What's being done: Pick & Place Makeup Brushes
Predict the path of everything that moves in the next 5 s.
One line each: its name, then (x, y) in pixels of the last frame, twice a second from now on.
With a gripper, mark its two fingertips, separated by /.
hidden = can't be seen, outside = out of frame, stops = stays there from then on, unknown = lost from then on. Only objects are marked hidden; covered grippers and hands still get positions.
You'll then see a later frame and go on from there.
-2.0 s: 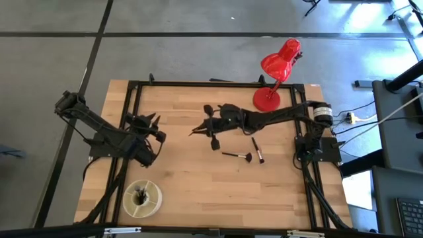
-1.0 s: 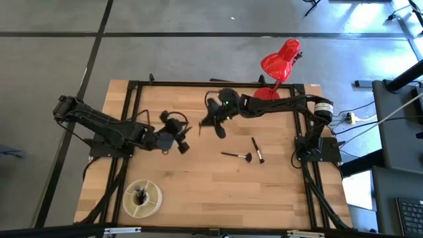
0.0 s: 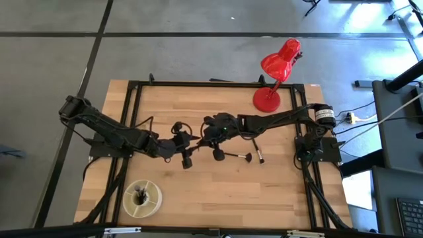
thin makeup brush: (199, 145) (198, 145) (172, 165) (137, 177) (143, 190) (142, 193) stops
robot's left gripper: (201, 138)/(203, 144) (201, 142)/(201, 142) (176, 170)/(176, 170) (138, 169)/(138, 169) (146, 185)/(146, 185) (148, 189)/(146, 191) (174, 149)/(173, 154) (208, 137)/(208, 141) (232, 130)/(233, 134) (252, 131)/(252, 135) (246, 147)/(246, 150)
robot's right gripper: (197, 145)/(197, 145) (197, 145)/(197, 144) (199, 152)/(197, 146) (198, 149)/(197, 143) (199, 151)/(198, 144) (200, 150)/(200, 144) (220, 144)/(220, 137) (237, 139)/(238, 132) (251, 130)/(255, 124) (260, 126)/(260, 125) (274, 127)/(274, 125)

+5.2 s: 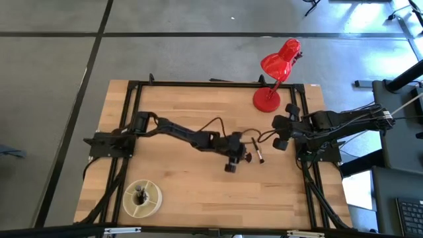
fan makeup brush: (237, 156) (236, 152) (236, 149) (223, 144) (206, 139) (200, 140) (198, 144) (199, 143) (192, 152) (175, 171) (157, 189)
robot's left gripper: (247, 152)/(246, 157) (250, 156)/(249, 164) (248, 152)/(248, 152) (240, 137)/(240, 137) (210, 127)/(210, 127) (207, 132)/(207, 132) (205, 135)/(205, 135) (203, 140)/(204, 142) (180, 124)/(184, 131) (175, 119)/(180, 125) (171, 119)/(175, 125)
robot's right gripper: (272, 125)/(273, 124) (271, 126)/(271, 125) (270, 126)/(271, 125) (254, 125)/(254, 123) (235, 132)/(236, 126) (208, 143)/(206, 136) (199, 146)/(197, 140) (197, 146)/(197, 145) (189, 154)/(189, 153) (167, 171)/(166, 170) (153, 191)/(152, 190)

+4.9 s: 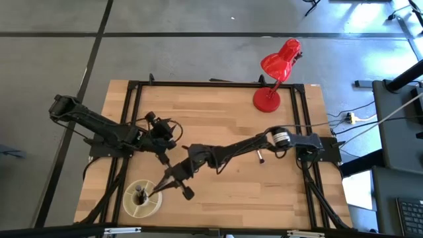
fan makeup brush: (159, 188) (152, 191) (148, 191) (145, 190) (144, 190) (145, 190) stops
robot's left gripper: (172, 119)/(176, 125) (167, 118)/(171, 124) (166, 118)/(170, 123) (163, 115)/(169, 120) (163, 115)/(169, 120) (164, 115)/(170, 120) (166, 116)/(171, 121) (170, 117)/(175, 123) (171, 119)/(176, 124) (177, 128)/(181, 133) (191, 137)/(192, 144)
robot's right gripper: (155, 190)/(154, 189) (149, 191)/(148, 190) (148, 192)/(147, 190) (144, 187)/(143, 185) (145, 189)/(144, 187) (147, 193)/(144, 187) (145, 189)/(141, 180) (146, 177)/(144, 171) (162, 179)/(162, 179) (177, 164)/(177, 164) (205, 146)/(205, 146)

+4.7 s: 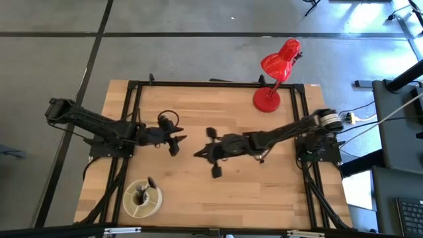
robot's left gripper: (184, 130)/(187, 136) (192, 151)/(192, 158) (170, 177)/(171, 183) (149, 191)/(150, 195) (175, 163)/(176, 166) (224, 143)/(225, 146) (240, 144)/(240, 147) (265, 144)/(263, 151) (248, 135)/(249, 142) (229, 137)/(230, 142) (222, 136)/(223, 141)
robot's right gripper: (193, 155)/(193, 155) (213, 143)/(213, 143) (219, 143)/(219, 142) (220, 143)/(220, 143) (225, 136)/(225, 135) (249, 122)/(249, 122) (259, 127)/(259, 126) (266, 126)/(266, 126) (264, 133)/(265, 131) (253, 150)/(258, 145) (257, 162)/(261, 157)

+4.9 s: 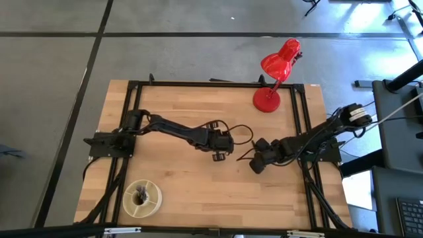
thick black and silver makeup brush: (256, 152) hidden hidden hidden hidden hidden hidden hidden (211, 131) (223, 130) (235, 131)
robot's left gripper: (221, 136)/(222, 141) (222, 138)/(223, 143) (222, 137)/(223, 142) (230, 141)/(230, 149) (232, 155)/(230, 164) (232, 152)/(229, 160) (228, 153)/(228, 154) (218, 138)/(218, 140) (208, 131)/(209, 133) (212, 128)/(214, 130) (229, 131)/(230, 133)
robot's right gripper: (257, 161)/(261, 157) (259, 164)/(260, 163) (245, 166)/(245, 165) (240, 160)/(240, 158) (239, 157)/(239, 155) (238, 157)/(238, 155) (236, 157)/(237, 156) (235, 143)/(238, 136) (238, 138)/(242, 133) (234, 132)/(237, 129) (234, 132)/(236, 128)

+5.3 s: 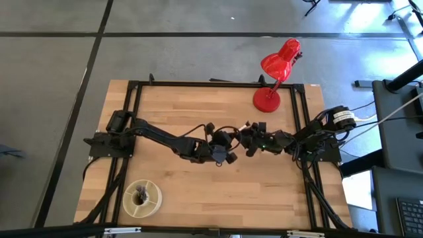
thick black and silver makeup brush: (239, 131) (239, 134) hidden hidden hidden hidden (160, 172) (141, 182) hidden (135, 194) (135, 194)
robot's left gripper: (233, 133)/(234, 135) (234, 137)/(236, 140) (231, 137)/(233, 144) (229, 131)/(232, 139) (229, 138)/(229, 138) (213, 141)/(213, 141) (163, 163)/(163, 163) (141, 187)/(141, 188) (142, 188)/(142, 190) (151, 162)/(152, 169) (178, 149)/(180, 152)
robot's right gripper: (232, 134)/(234, 130) (233, 136)/(233, 135) (226, 143)/(226, 142) (222, 145)/(223, 143) (222, 146)/(223, 144) (222, 146)/(224, 140) (222, 146)/(224, 139) (222, 144)/(226, 137) (222, 143)/(225, 136) (222, 143)/(225, 136) (230, 151)/(230, 150)

